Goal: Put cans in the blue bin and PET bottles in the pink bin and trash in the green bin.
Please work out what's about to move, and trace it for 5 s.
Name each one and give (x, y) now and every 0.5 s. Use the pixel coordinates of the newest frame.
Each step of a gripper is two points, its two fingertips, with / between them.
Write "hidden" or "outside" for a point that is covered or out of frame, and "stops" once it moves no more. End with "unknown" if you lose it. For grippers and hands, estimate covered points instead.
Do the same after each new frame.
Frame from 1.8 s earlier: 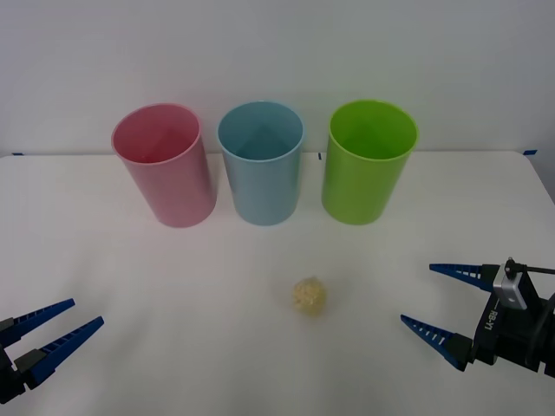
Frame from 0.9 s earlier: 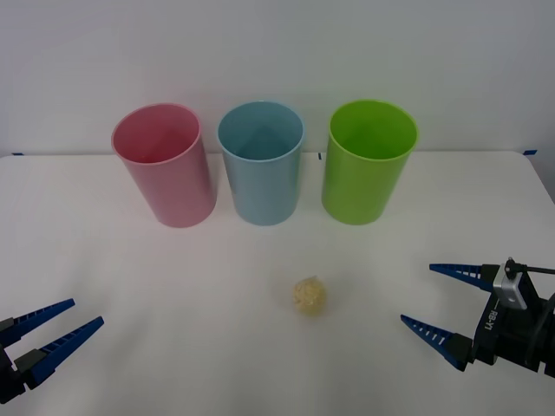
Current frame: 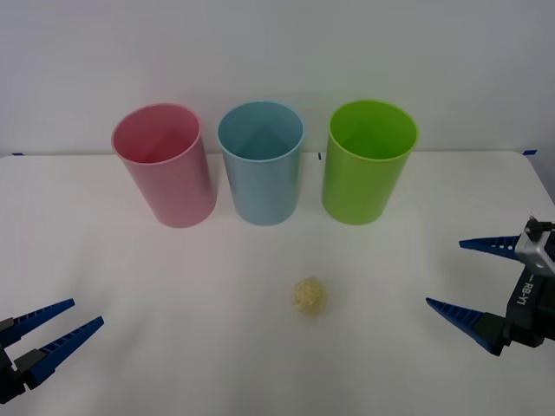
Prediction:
robot's right gripper: (431, 300)/(461, 247) (433, 307)/(464, 250) (404, 305)/(434, 250) (374, 293)/(399, 242) (353, 301)/(374, 250) (335, 309)/(354, 260) (325, 315)/(343, 265) (311, 320)/(330, 272) (302, 320)/(321, 273) (298, 324)/(318, 278) (294, 320)/(314, 275)

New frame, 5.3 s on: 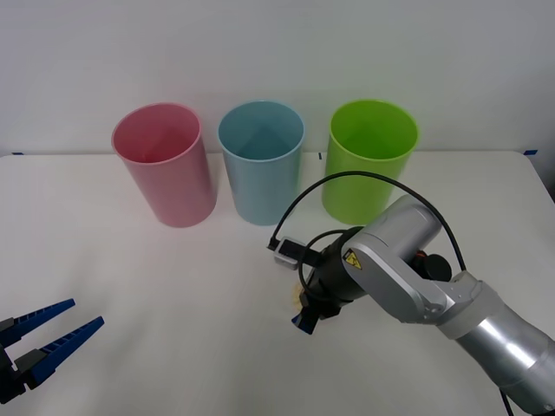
crumpled yellow trash ball: (309, 296) (309, 290) (309, 284) (319, 272) (349, 244) (381, 200) (407, 120) (402, 72) (391, 68) (388, 83) (391, 99)
robot's right gripper: (294, 319)/(313, 275) (305, 303)/(310, 292) (307, 300)/(308, 296) (304, 281)/(306, 277) (327, 262)/(330, 257) (369, 200)/(373, 196) (396, 120)/(400, 117) (391, 61)/(395, 59) (376, 69)/(381, 67) (379, 88)/(383, 86) (385, 102)/(389, 100)

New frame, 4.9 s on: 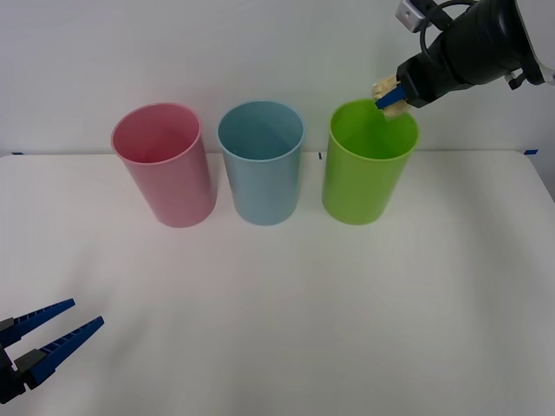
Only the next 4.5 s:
robot's right gripper: (385, 101)/(389, 99) (380, 109)/(384, 107) (377, 117)/(381, 115) (362, 117)/(380, 103) (351, 124)/(387, 97) (365, 73)/(407, 45) (404, 122)/(446, 85) (409, 224)/(446, 183) (398, 288)/(429, 242) (395, 305)/(423, 256)

